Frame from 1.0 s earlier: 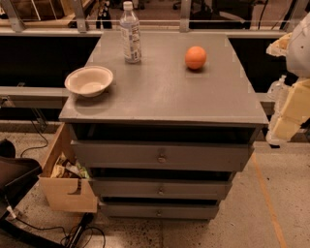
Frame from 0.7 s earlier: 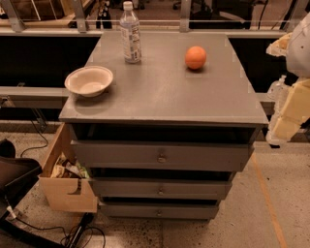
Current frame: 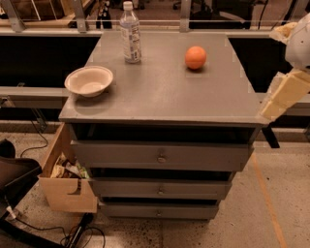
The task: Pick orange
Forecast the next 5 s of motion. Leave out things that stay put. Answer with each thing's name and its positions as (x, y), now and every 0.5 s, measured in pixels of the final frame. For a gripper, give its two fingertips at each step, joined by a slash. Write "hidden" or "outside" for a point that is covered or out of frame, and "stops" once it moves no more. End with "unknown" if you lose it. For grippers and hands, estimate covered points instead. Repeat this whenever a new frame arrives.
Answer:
robot gripper: (261, 118)/(271, 35) (246, 92)/(272, 20) (231, 69)/(265, 13) (228, 66)/(263, 19) (220, 64)/(254, 23) (210, 62)/(243, 27) (200, 60)/(232, 30) (193, 62)/(222, 35) (185, 65)/(213, 40) (182, 62)/(200, 47) (182, 61)/(196, 47)

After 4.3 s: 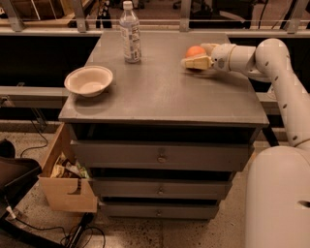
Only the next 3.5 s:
orange: (196, 58) (195, 57) (194, 57) (193, 56) (193, 55) (199, 41) (205, 27) (209, 18)
robot gripper: (183, 63)/(201, 46) (182, 62)/(197, 47) (182, 60)/(194, 47) (182, 59)/(192, 47) (181, 58)/(192, 46) (186, 45)/(198, 32) (191, 32)/(203, 17) (195, 24)/(207, 8)

